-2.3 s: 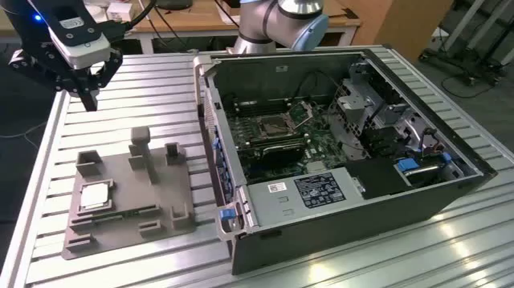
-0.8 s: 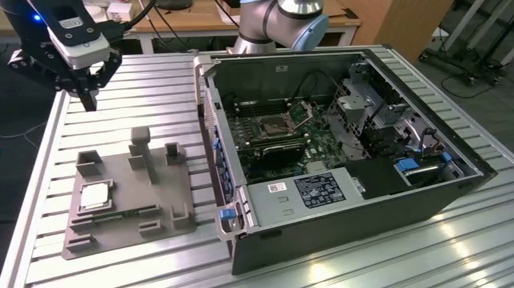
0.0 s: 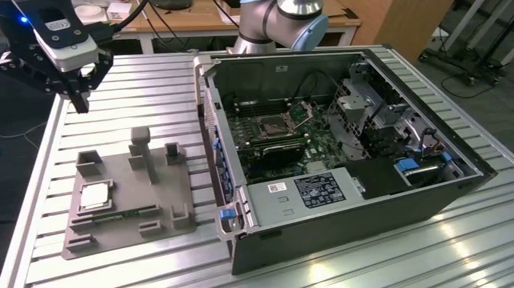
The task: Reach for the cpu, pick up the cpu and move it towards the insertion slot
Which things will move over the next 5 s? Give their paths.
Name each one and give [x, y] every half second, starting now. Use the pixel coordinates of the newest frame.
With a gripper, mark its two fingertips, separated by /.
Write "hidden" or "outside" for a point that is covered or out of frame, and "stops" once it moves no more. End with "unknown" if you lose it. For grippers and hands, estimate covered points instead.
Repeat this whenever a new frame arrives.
gripper: [85, 107]/[85, 107] [85, 108]/[85, 108] [85, 108]/[85, 108] [85, 108]/[85, 108] [85, 108]/[84, 108] [85, 110]/[82, 110] [90, 113]/[79, 114] [92, 119]/[79, 120] [93, 122]/[65, 125] [87, 126]/[49, 130] [83, 130]/[46, 134]

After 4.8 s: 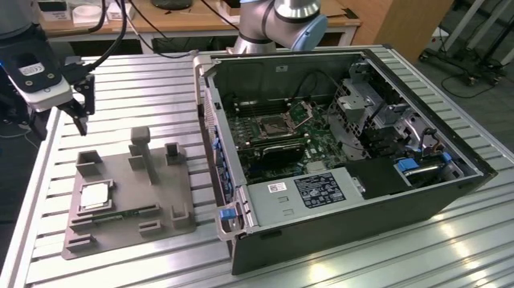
gripper: [84, 129]/[46, 133] [83, 130]/[46, 134] [83, 130]/[46, 134] [83, 131]/[46, 135] [84, 135]/[47, 139] [85, 142]/[48, 146] [85, 145]/[49, 149] [86, 148]/[50, 153] [87, 153]/[51, 158] [88, 156]/[52, 162] [89, 160]/[53, 165]

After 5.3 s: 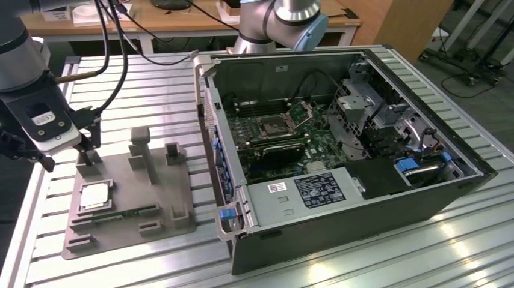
gripper: [89, 160]/[53, 165] [89, 160]/[53, 165] [89, 160]/[53, 165] [89, 161]/[54, 166] [90, 164]/[55, 170] [93, 167]/[58, 172] [94, 168]/[60, 173] [95, 169]/[61, 175] stops

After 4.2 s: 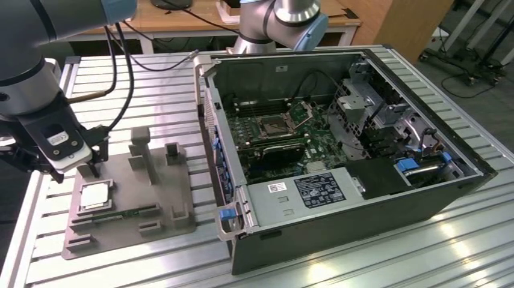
gripper: [96, 172]/[62, 177] [96, 172]/[63, 177] [96, 172]/[63, 177] [96, 172]/[63, 177] [98, 176]/[64, 181] [101, 182]/[68, 187] [106, 183]/[74, 188] [106, 183]/[74, 189] [106, 183]/[74, 189] [106, 184]/[74, 189] [110, 186]/[73, 192]

